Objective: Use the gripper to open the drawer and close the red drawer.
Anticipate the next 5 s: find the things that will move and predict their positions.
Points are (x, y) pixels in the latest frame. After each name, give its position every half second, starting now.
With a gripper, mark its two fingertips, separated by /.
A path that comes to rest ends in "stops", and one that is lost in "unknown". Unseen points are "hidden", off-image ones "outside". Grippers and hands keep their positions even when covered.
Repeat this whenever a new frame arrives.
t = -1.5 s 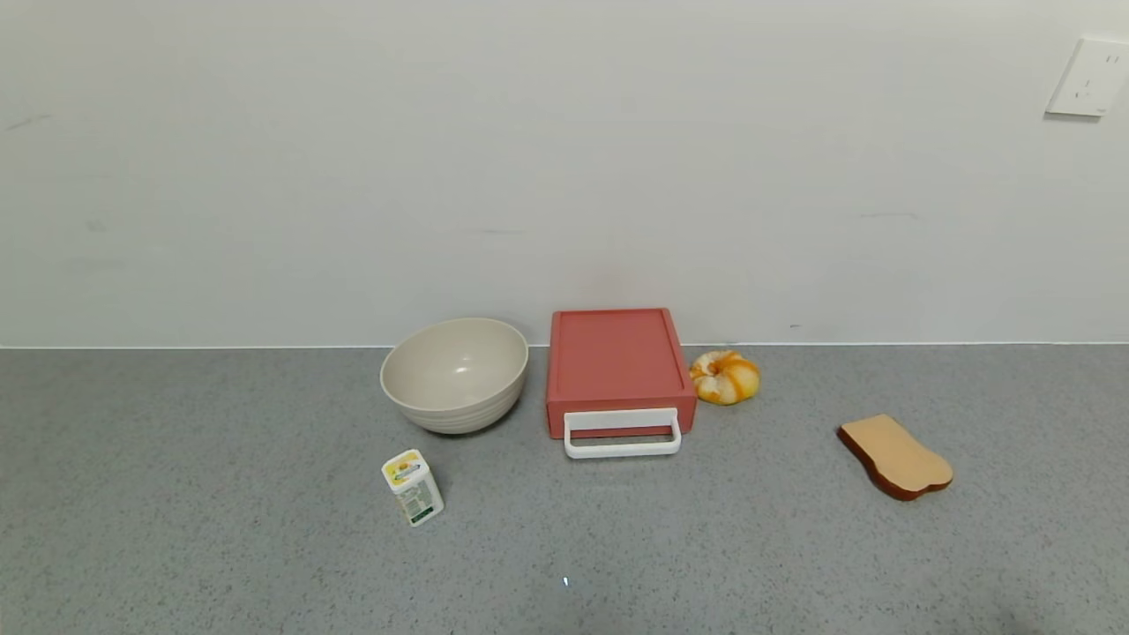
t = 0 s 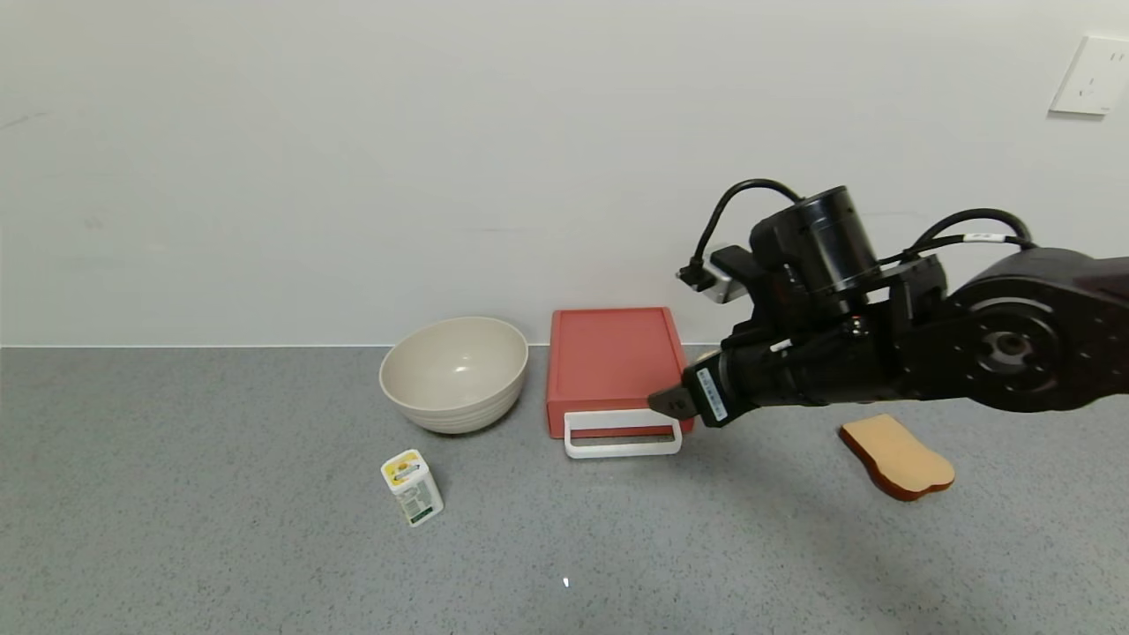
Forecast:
red drawer with white handle: (621, 388) (621, 388) (621, 388) (621, 388) (621, 388) (621, 388) (621, 391) (622, 400) (623, 413) (625, 434) (627, 454)
robot's right gripper: (652, 401)/(724, 364) (593, 437)/(669, 407) (590, 442)/(669, 432) (591, 431)/(667, 425) (589, 425)/(663, 421) (591, 431)/(664, 426) (591, 439)/(663, 433) (593, 457)/(666, 446) (592, 475)/(668, 464) (587, 504)/(668, 492) (587, 525)/(673, 513)

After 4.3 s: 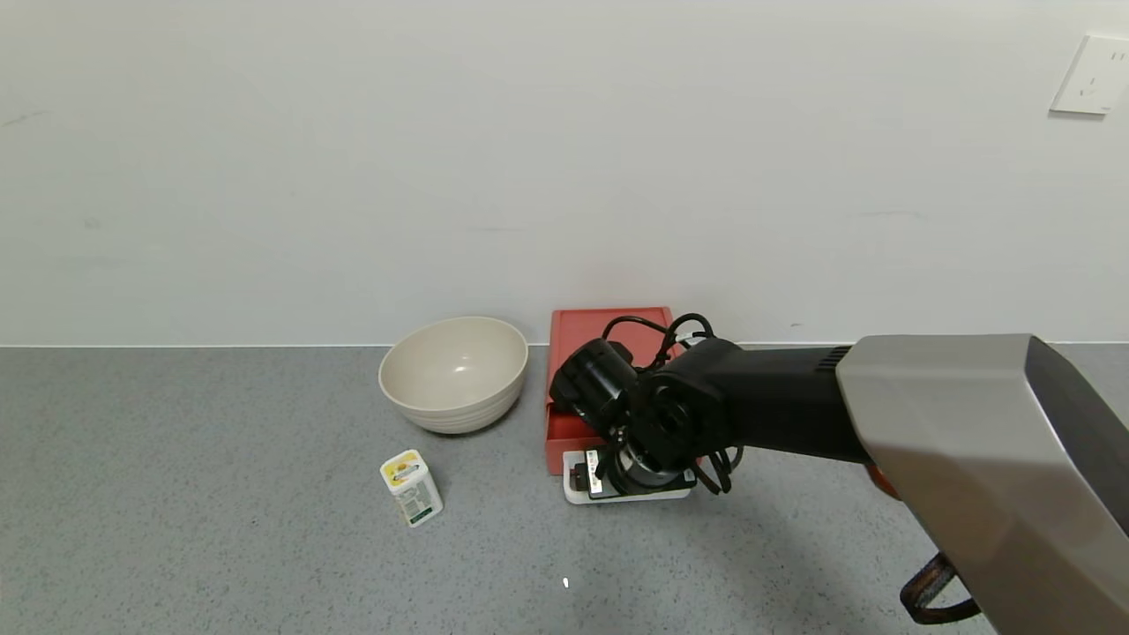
red drawer with white handle: (624, 423) (626, 446) (628, 464) (630, 474) stops
robot's right gripper: (590, 492)/(668, 480) (587, 515)/(672, 504) (585, 538)/(673, 526) (580, 555)/(671, 541) (581, 569)/(673, 555) (579, 563)/(674, 549) (586, 545)/(688, 528) (611, 478)/(713, 462) (684, 423)/(771, 413) (759, 375)/(828, 375) (816, 346)/(871, 349)

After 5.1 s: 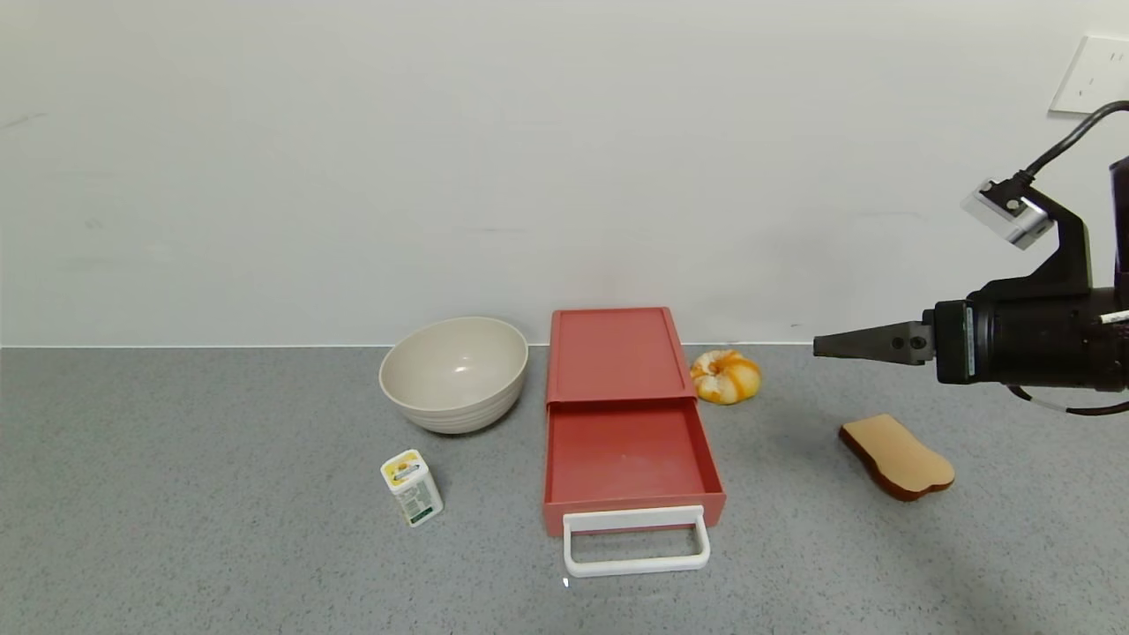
robot's right gripper: (817, 344)/(872, 346) (820, 356)/(874, 358) (819, 357)/(874, 359) (816, 358)/(871, 359) (800, 386)/(873, 380) (733, 422)/(827, 414) (664, 470)/(762, 461) (624, 522)/(722, 509) (602, 539)/(698, 527) (593, 528)/(685, 519) (587, 525)/(677, 518)

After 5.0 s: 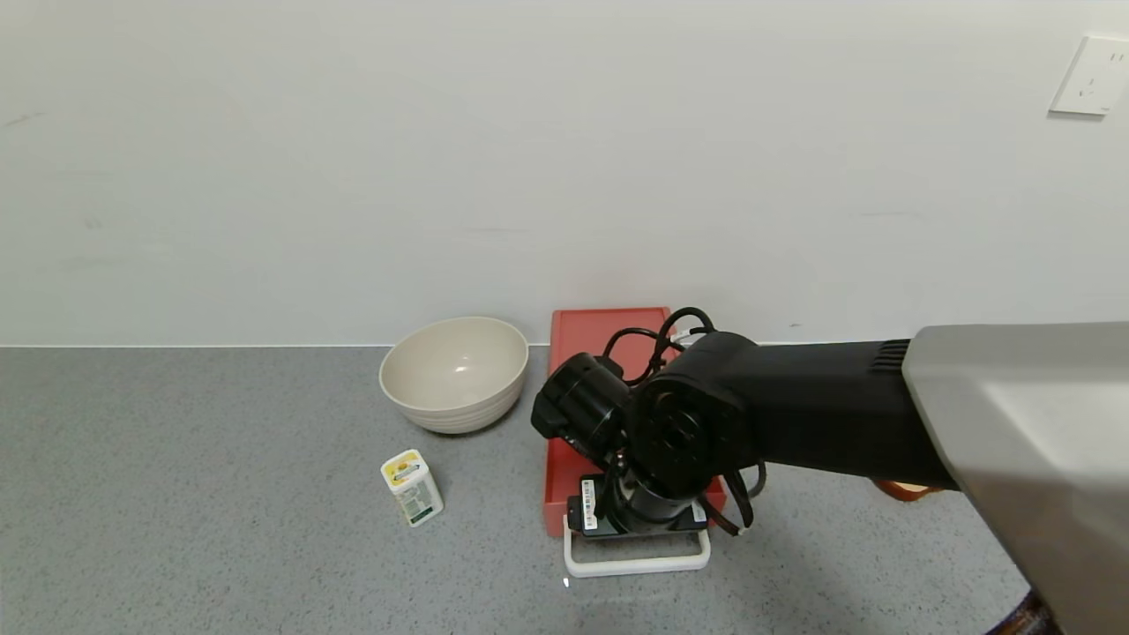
red drawer with white handle: (632, 478) (632, 473) (630, 457) (627, 436) (624, 413) (622, 397) (621, 390) stops
robot's right gripper: (587, 525)/(677, 518) (585, 517)/(672, 510) (578, 500)/(664, 496) (578, 477)/(659, 473) (577, 446)/(653, 443) (575, 429)/(648, 426) (577, 427)/(647, 422) (577, 425)/(647, 421) (575, 414)/(649, 409) (601, 369)/(697, 362) (793, 376)/(904, 346)

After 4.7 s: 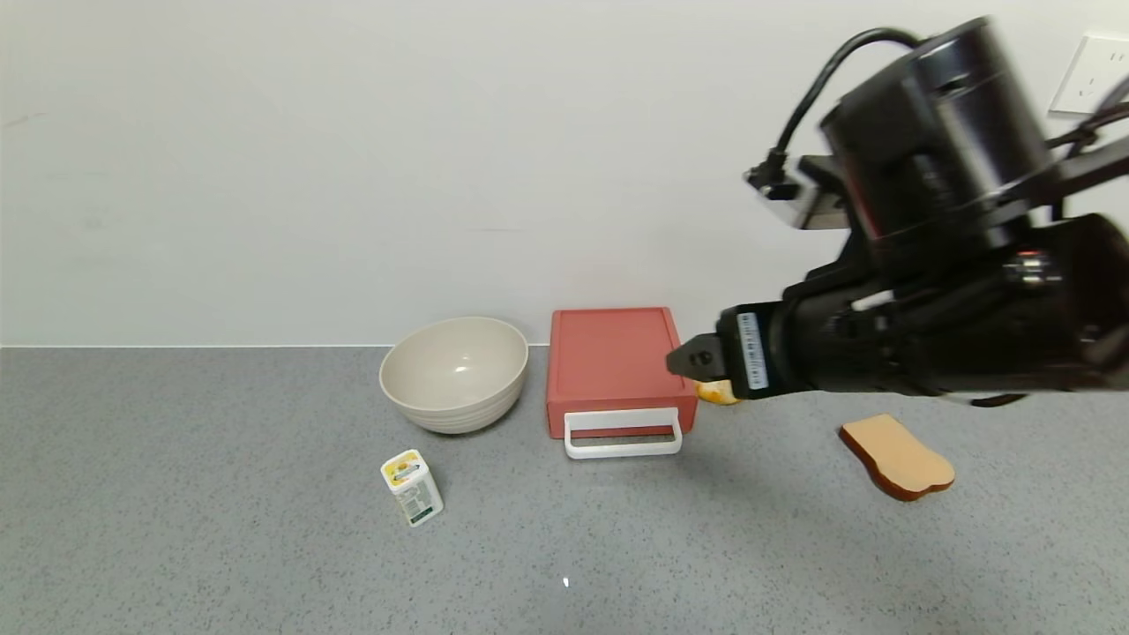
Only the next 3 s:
robot's right gripper: (671, 365)/(778, 349) (934, 390)/(1044, 354) outside outside outside outside outside

